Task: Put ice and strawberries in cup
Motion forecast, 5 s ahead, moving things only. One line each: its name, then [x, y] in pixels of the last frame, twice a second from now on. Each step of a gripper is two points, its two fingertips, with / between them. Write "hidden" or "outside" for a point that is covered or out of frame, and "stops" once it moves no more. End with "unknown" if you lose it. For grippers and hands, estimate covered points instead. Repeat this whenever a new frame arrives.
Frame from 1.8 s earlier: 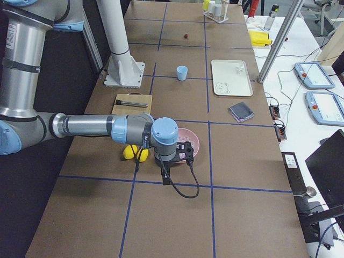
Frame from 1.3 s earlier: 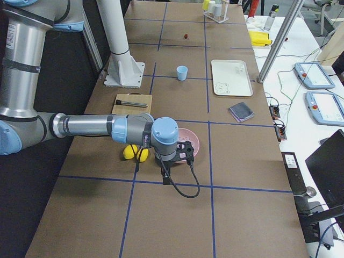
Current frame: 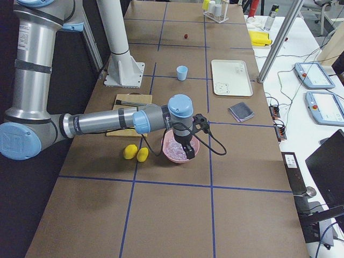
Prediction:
clear ice cube: [182, 154] [182, 154] [182, 154] [182, 154] [182, 154] [182, 154] [184, 153] [186, 151] [188, 129] [190, 107] [190, 86]
robot's right gripper: [181, 138]/[189, 153] [180, 134]/[187, 148] [178, 137]/[185, 151] [176, 138]/[182, 152] [173, 140]/[180, 153] [174, 143]/[178, 151] [176, 145]/[177, 149] [183, 146]/[184, 149] [189, 126]/[189, 130] [194, 104]/[194, 107] [190, 83]/[190, 86]

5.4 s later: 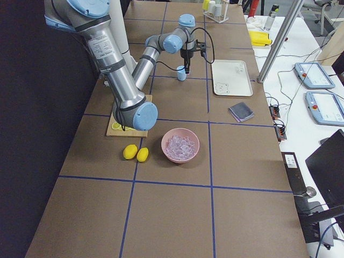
clear ice cube: [187, 73] [185, 68] [183, 65] [182, 67] hidden hidden hidden hidden hidden hidden hidden
robot's right gripper: [187, 68]/[187, 71] [185, 61]/[184, 63] [183, 64]/[183, 66] [182, 64]/[182, 68] [183, 60]/[182, 68] [188, 62]/[187, 70] [193, 74]/[195, 83] [196, 93]/[200, 104] [191, 120]/[198, 133] [182, 136]/[189, 149] [182, 136]/[188, 150]

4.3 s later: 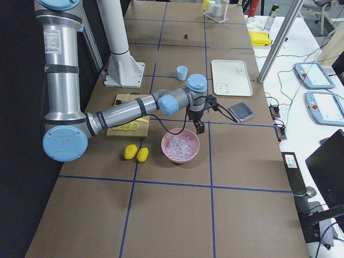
clear ice cube: [188, 153] [188, 153] [188, 153] [188, 153] [188, 153] [188, 153] [188, 152] [187, 151] [187, 149] [188, 145] [190, 133]
robot's right gripper: [184, 132]/[191, 146] [182, 137]/[188, 150] [183, 137]/[188, 150] [184, 140]/[188, 153] [183, 141]/[187, 152] [183, 142]/[186, 152] [183, 142]/[186, 152] [183, 144]/[185, 151] [184, 144]/[185, 149] [187, 138]/[189, 142] [187, 123]/[188, 127]

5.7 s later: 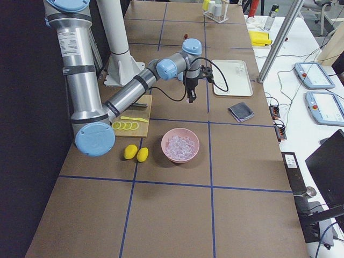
clear ice cube: [192, 102] [188, 87] [185, 73] [183, 68] [182, 66] hidden hidden hidden hidden hidden hidden
robot's right gripper: [189, 97]/[190, 101] [186, 77]/[187, 80] [184, 66]/[184, 70] [183, 62]/[183, 64] [181, 64]/[181, 66] [181, 66]/[181, 69] [181, 65]/[181, 68] [182, 62]/[182, 68] [189, 62]/[189, 70] [194, 73]/[197, 82] [193, 89]/[198, 99]

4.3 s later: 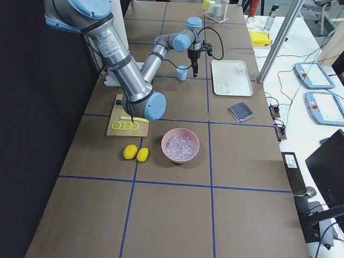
clear ice cube: [182, 145] [182, 145] [182, 145] [182, 145] [182, 145] [182, 145] [182, 145] [182, 145] [182, 144] [182, 141] [186, 128]
robot's right gripper: [193, 68]/[195, 77] [194, 82]/[198, 92] [190, 99]/[196, 110] [186, 114]/[191, 127] [185, 121]/[189, 134] [183, 128]/[187, 140] [179, 130]/[183, 142] [178, 132]/[181, 143] [178, 135]/[181, 144] [179, 137]/[180, 141] [182, 128]/[183, 132]

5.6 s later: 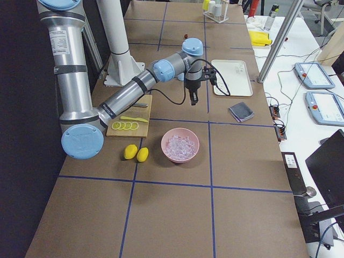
clear ice cube: [195, 104] [192, 82] [189, 72] [187, 68] [184, 65] hidden hidden hidden hidden hidden hidden
robot's right gripper: [192, 103]/[193, 107] [191, 79]/[192, 82] [191, 61]/[191, 64] [190, 54]/[190, 57] [185, 61]/[185, 63] [184, 63]/[183, 67] [187, 58]/[187, 66] [200, 64]/[202, 73] [212, 84]/[218, 95] [207, 117]/[216, 131] [188, 147]/[194, 165]

